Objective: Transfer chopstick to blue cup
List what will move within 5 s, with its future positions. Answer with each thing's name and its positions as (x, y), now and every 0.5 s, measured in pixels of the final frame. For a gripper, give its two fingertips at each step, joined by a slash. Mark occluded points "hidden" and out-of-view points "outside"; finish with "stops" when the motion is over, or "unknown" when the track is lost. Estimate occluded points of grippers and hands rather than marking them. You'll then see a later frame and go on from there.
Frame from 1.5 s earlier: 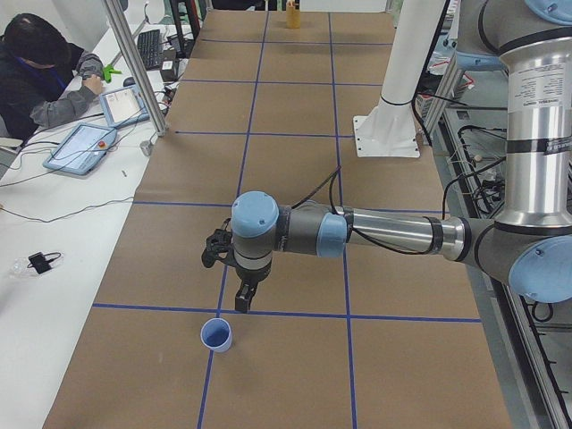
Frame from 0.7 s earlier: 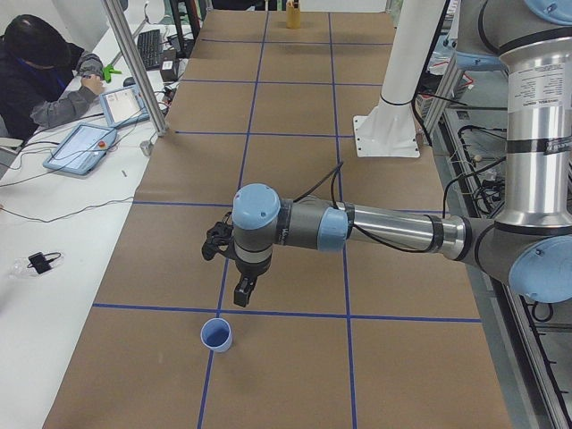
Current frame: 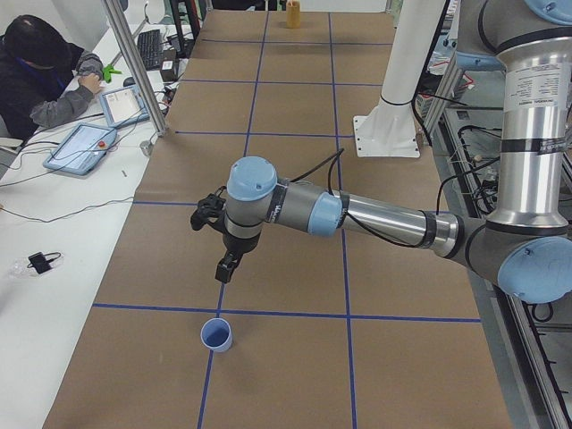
blue cup: (216, 335) (216, 335) (216, 335) (216, 335) (216, 335) (216, 335) (216, 330) (216, 324) (219, 292) (225, 231) (236, 175)
left gripper: (221, 282)/(225, 276) (207, 276)/(212, 271) (193, 271)/(199, 266) (183, 315)/(188, 309) (175, 369)/(180, 362) (180, 374)/(187, 366) (184, 359)/(193, 349) (188, 343)/(200, 332) (196, 304)/(208, 293) (207, 240)/(216, 232) (224, 181)/(231, 176)

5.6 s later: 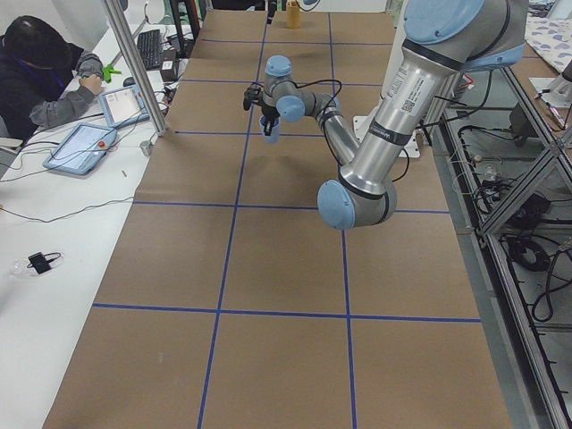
blue cup: (270, 129) (282, 124) (288, 123) stops
left gripper: (266, 135)/(268, 128) (279, 129)/(281, 122) (284, 125)/(286, 119) (285, 122)/(287, 117) (269, 122)/(271, 117) (228, 146)/(238, 137) (173, 189)/(198, 172) (177, 251)/(196, 241) (189, 303)/(201, 300) (198, 303)/(209, 301) (201, 302)/(213, 300)
right gripper: (268, 24)/(270, 21) (268, 24)/(270, 21) (268, 24)/(270, 21) (268, 24)/(270, 21) (269, 24)/(270, 21) (271, 21)/(273, 18) (276, 14)/(277, 12) outside outside outside outside

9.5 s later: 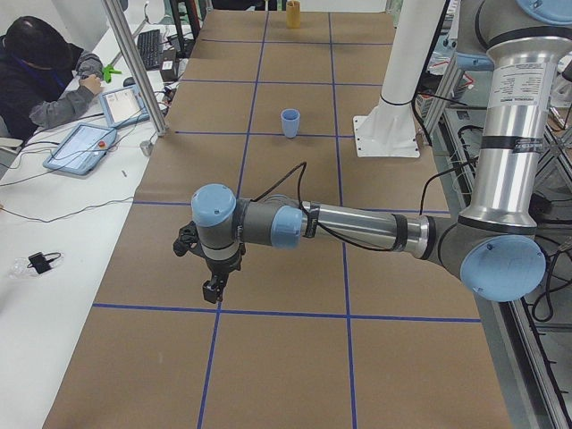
pink chopstick: hidden hidden hidden hidden hidden (256, 54) (267, 78) (274, 86) (280, 96) (284, 106) (283, 108)
left gripper: (209, 302)/(220, 300) (212, 303)/(222, 301) (214, 305)/(224, 302) (214, 304)/(224, 301) (214, 302)/(224, 300) (214, 301)/(223, 299) (217, 305)/(227, 303) (219, 306)/(228, 304) (220, 308)/(230, 306) stops
right gripper: outside outside outside outside outside (244, 30)/(247, 29) (256, 55)/(259, 53) (264, 62)/(266, 61) (269, 73)/(272, 71) (273, 84)/(276, 81) (267, 80)/(269, 76)

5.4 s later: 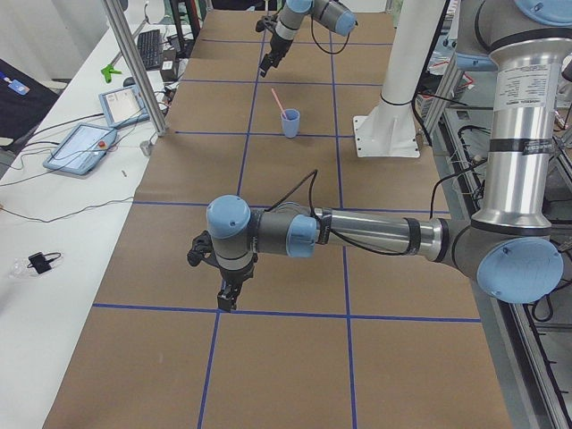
left gripper: (223, 311)/(233, 308) (235, 309)/(243, 306) (246, 308)/(252, 304) (256, 310)/(260, 305) (259, 309)/(263, 304) (260, 307)/(263, 303) (261, 307)/(264, 303) (262, 307)/(265, 302) (263, 309)/(266, 304) stops
right gripper: (262, 76)/(264, 72) (250, 55)/(252, 52) (242, 41)/(244, 38) outside outside outside outside outside outside outside outside

